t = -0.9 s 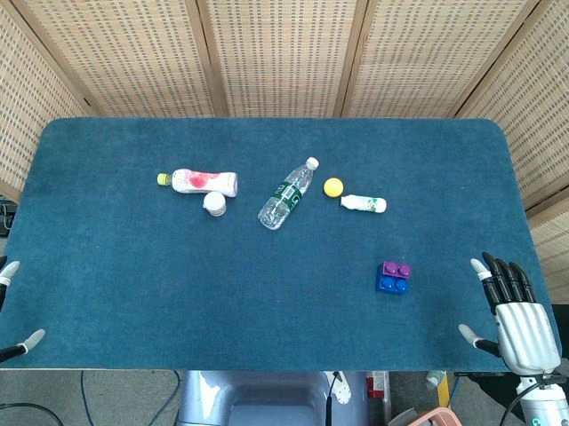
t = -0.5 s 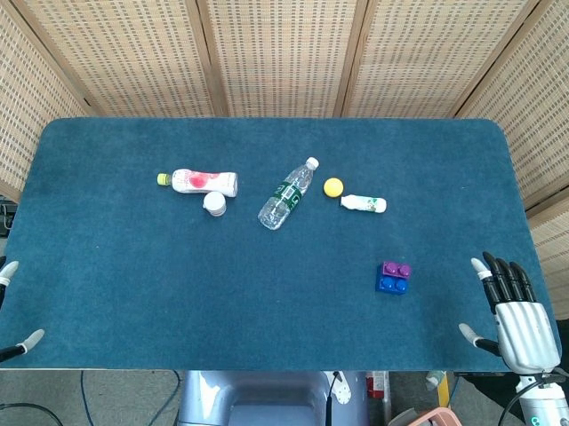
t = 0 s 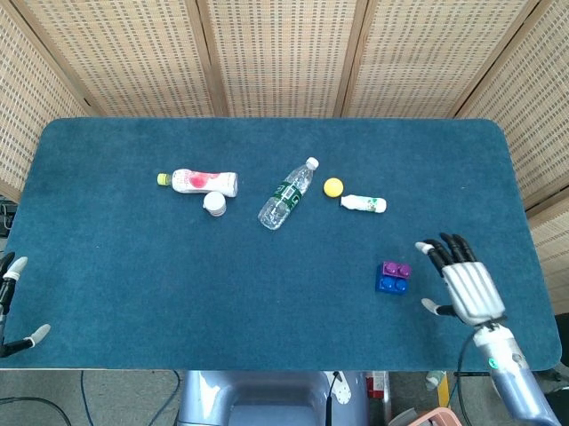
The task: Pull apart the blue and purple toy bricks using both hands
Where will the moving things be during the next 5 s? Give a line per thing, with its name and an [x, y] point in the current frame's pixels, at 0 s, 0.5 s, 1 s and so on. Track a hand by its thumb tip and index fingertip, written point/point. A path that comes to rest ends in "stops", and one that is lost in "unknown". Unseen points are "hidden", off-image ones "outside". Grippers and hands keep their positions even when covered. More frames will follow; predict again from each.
blue toy brick: [391, 280] [391, 280] [391, 280] [390, 279] [377, 272] [339, 255] [281, 244] [246, 242] [237, 243] [239, 242] [237, 246]
purple toy brick: [397, 270] [397, 270] [397, 270] [395, 269] [383, 263] [348, 247] [294, 233] [261, 230] [252, 231] stops
left robot hand: [48, 327]/[25, 258] [51, 323]/[29, 256] [53, 324]/[33, 256] [53, 323]/[33, 256] [56, 317]/[37, 250] [73, 296]/[60, 227] [131, 272]/[134, 204] [184, 260]/[197, 192] [211, 263]/[230, 203] [216, 268]/[235, 214] [223, 268]/[240, 220]
right robot hand: [423, 301]/[417, 245] [384, 284]/[375, 248] [392, 281]/[387, 254] [392, 278]/[390, 257] [377, 269]/[377, 252] [342, 254]/[343, 236] [290, 240]/[293, 221] [257, 236]/[260, 218] [248, 236]/[251, 218] stops

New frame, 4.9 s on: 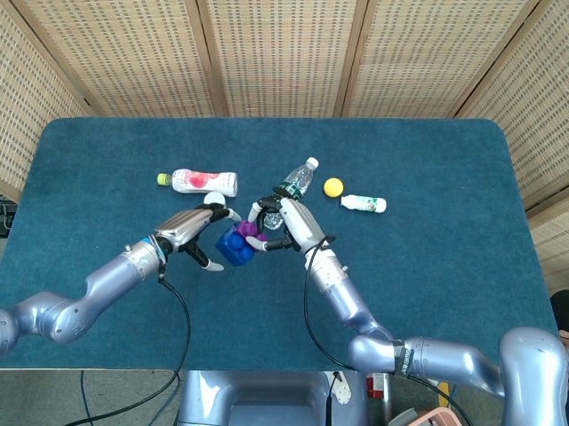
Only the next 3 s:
blue toy brick: [236, 246] [239, 247] [241, 247] [223, 238] [169, 225] [123, 232] [170, 296]
purple toy brick: [251, 233] [253, 234] [255, 234] [265, 229] [290, 230] [320, 246] [310, 280]
left robot hand: [221, 268]/[239, 219] [231, 266]/[242, 222] [237, 265]/[245, 223] [219, 256]/[226, 215] [164, 243]/[169, 204] [110, 247]/[117, 193] [76, 251]/[60, 183]
right robot hand: [247, 238]/[251, 220] [249, 239]/[252, 221] [251, 239]/[253, 222] [260, 234]/[264, 216] [284, 233]/[288, 215] [322, 257]/[309, 224] [366, 265]/[344, 201]

